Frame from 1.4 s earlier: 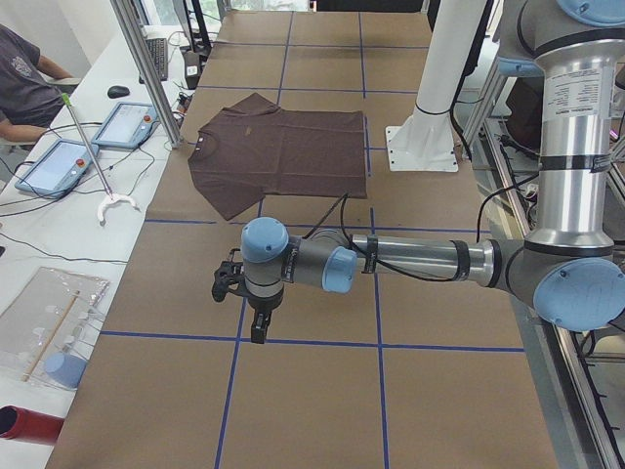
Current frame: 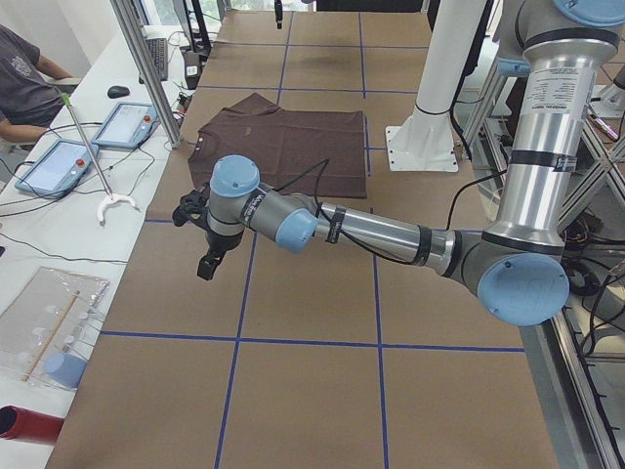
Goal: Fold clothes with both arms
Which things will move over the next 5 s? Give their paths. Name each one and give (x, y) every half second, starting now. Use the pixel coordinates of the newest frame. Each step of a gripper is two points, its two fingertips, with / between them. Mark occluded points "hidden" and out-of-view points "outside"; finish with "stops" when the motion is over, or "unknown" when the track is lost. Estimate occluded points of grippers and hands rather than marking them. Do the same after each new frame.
robot's left gripper: (208, 276)/(228, 249) (203, 265)/(223, 240) (201, 266)/(221, 240) (199, 263)/(217, 237) (199, 262)/(217, 236) (198, 260)/(217, 234) (199, 260)/(217, 235) (199, 261)/(217, 235) (199, 261)/(217, 235) (198, 259)/(216, 233) (196, 250)/(212, 224)
robot's right gripper: (280, 31)/(279, 24) (261, 59)/(260, 51) (255, 88)/(257, 79) (254, 98)/(257, 88) (254, 99)/(257, 90) (255, 98)/(256, 95) (252, 96)/(252, 96) (244, 98)/(244, 98) (245, 112)/(245, 111) (246, 116)/(246, 115) (246, 117)/(247, 110)

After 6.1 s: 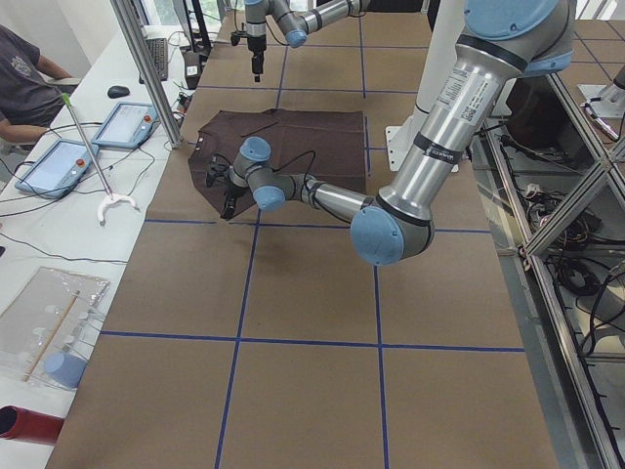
robot's left gripper: (224, 218)/(227, 197) (229, 221)/(232, 201) (227, 225)/(230, 205) (226, 224)/(229, 208) (226, 220)/(228, 210) (227, 211)/(227, 211) (226, 183)/(226, 183) (229, 154)/(229, 154) (235, 155)/(235, 148) (250, 163)/(251, 143) (280, 167)/(282, 146)
robot's right gripper: (258, 83)/(261, 75) (258, 83)/(261, 75) (257, 83)/(260, 75) (257, 83)/(260, 75) (257, 83)/(260, 75) (258, 83)/(261, 75) (258, 83)/(261, 76) (258, 83)/(261, 76) (258, 83)/(261, 76) (274, 87)/(277, 79) (322, 95)/(325, 87)

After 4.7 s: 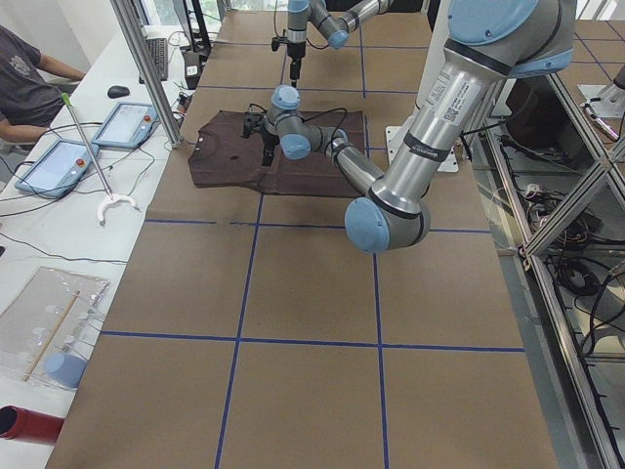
robot's left gripper: (264, 165)/(266, 145) (290, 171)/(292, 149) (296, 172)/(297, 150) (296, 172)/(297, 151) (295, 172)/(297, 151) (295, 173)/(297, 151) (296, 174)/(297, 152) (317, 186)/(314, 165) (357, 194)/(350, 175) (364, 198)/(357, 181) (364, 200)/(357, 185)
robot's right gripper: (295, 89)/(298, 81) (343, 105)/(347, 97) (360, 115)/(363, 105) (360, 117)/(363, 107) (359, 117)/(362, 107) (359, 116)/(360, 111) (359, 113)/(359, 113) (359, 111)/(359, 111) (356, 108)/(356, 107) stops

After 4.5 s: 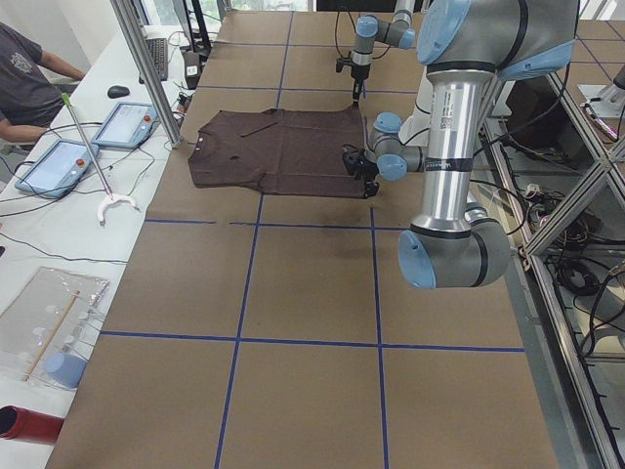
dark brown T-shirt: (279, 152) (279, 152) (279, 152) (280, 152) (280, 150) (291, 149) (304, 149) (303, 150) (292, 152) (281, 153) (276, 153)
robot's left gripper: (364, 198)/(357, 181) (364, 200)/(357, 185) (364, 201)/(358, 188) (361, 196)/(361, 195) (362, 189)/(362, 189) (382, 168)/(381, 167) (398, 157)/(398, 157) (375, 152)/(375, 152) (327, 149)/(327, 149) (289, 164)/(289, 163) (258, 180)/(258, 180)
robot's right gripper: (355, 107)/(355, 107) (355, 107)/(355, 106) (355, 106)/(355, 106) (354, 106)/(354, 105) (355, 102)/(355, 102) (369, 92)/(369, 91) (378, 82)/(378, 82) (349, 78)/(349, 78) (307, 81)/(307, 81) (279, 88)/(279, 88) (257, 92)/(257, 91)

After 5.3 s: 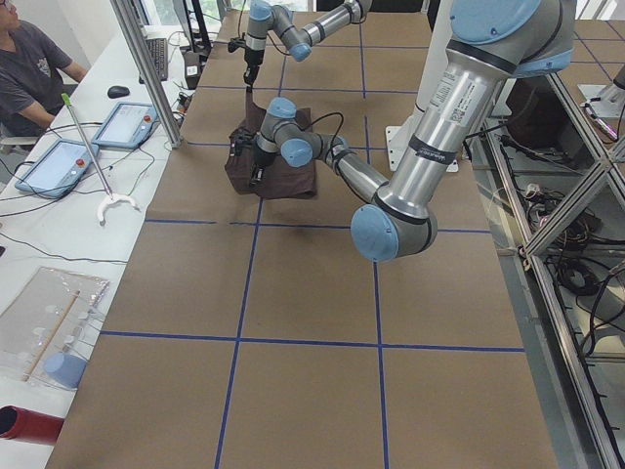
dark brown T-shirt: (273, 153) (273, 154) (273, 155) (273, 155) (273, 155) (273, 155) (277, 154) (300, 141) (323, 129) (331, 124) (331, 124)
robot's left gripper: (251, 186)/(251, 186) (244, 182)/(244, 182) (242, 180)/(242, 177) (242, 177)/(244, 160) (251, 167)/(253, 149) (254, 164)/(255, 145) (254, 164)/(255, 145) (254, 163)/(256, 144) (259, 157)/(260, 137) (282, 151)/(280, 131) (339, 159)/(330, 141)
robot's right gripper: (249, 93)/(249, 92) (243, 95)/(243, 95) (243, 97)/(244, 96) (264, 102)/(269, 96) (301, 112)/(304, 103) (308, 113)/(310, 107) (310, 112)/(310, 112) (325, 101)/(325, 101) (378, 89)/(378, 89) (388, 89)/(388, 85) (353, 82)/(357, 76)

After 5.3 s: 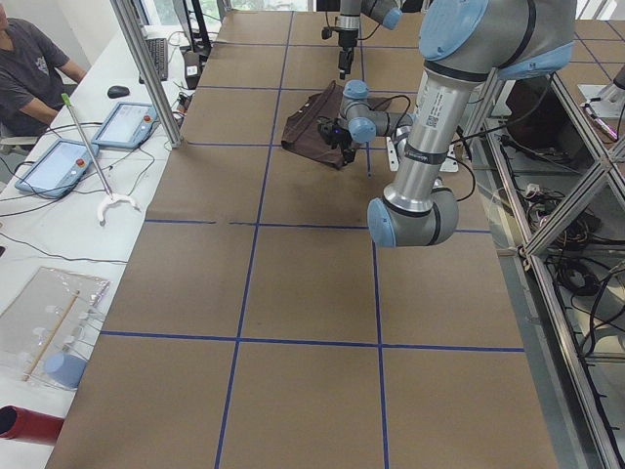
dark brown T-shirt: (331, 124) (330, 124) (330, 125) (326, 127) (313, 134) (300, 141) (289, 148) stops
robot's left gripper: (344, 165)/(334, 150) (342, 169)/(333, 155) (337, 166)/(335, 163) (325, 162)/(325, 162) (293, 165)/(293, 165) (248, 170)/(248, 169) (231, 164)/(230, 163) (225, 165)/(224, 152) (244, 159)/(243, 141) (273, 144)/(272, 125) (279, 142)/(278, 123)
robot's right gripper: (343, 80)/(348, 76) (339, 80)/(344, 76) (338, 80)/(343, 75) (338, 79)/(343, 75) (337, 78)/(342, 74) (336, 78)/(341, 74) (334, 81)/(340, 76) (329, 86)/(335, 80) (324, 96)/(327, 87) (330, 118)/(330, 105) (341, 125)/(340, 111)

